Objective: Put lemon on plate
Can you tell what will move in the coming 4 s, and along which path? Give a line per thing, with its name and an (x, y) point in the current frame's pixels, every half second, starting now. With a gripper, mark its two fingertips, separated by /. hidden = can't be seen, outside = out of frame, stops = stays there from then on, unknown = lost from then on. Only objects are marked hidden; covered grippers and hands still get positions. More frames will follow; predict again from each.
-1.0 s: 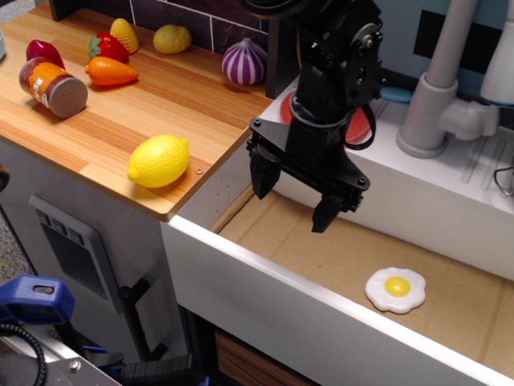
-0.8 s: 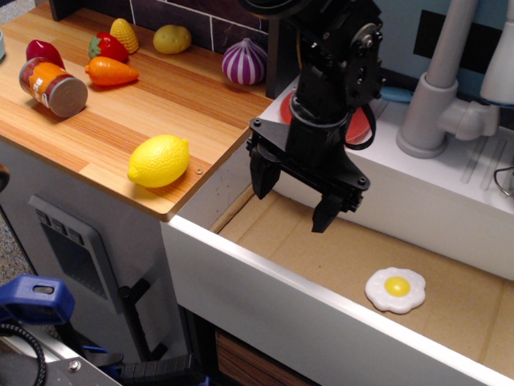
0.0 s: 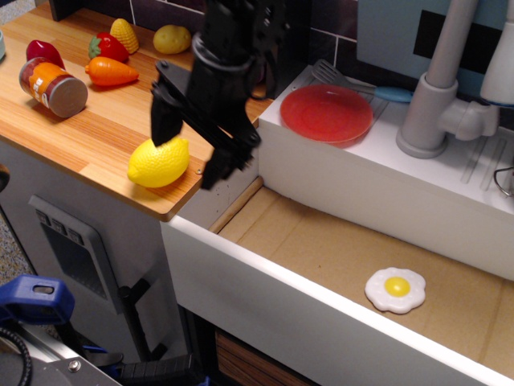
yellow lemon: (159, 161) (159, 161) (159, 161) (159, 160) (158, 158) (201, 127) (259, 112) (292, 105) (317, 90)
black robot gripper: (157, 145)/(206, 188) (123, 129)/(166, 172) (128, 138)/(167, 177) (128, 148)/(166, 184) (132, 155)/(167, 187) (177, 124)/(207, 156) (239, 111)/(264, 145) (273, 102)/(292, 137) (301, 85)/(316, 120)

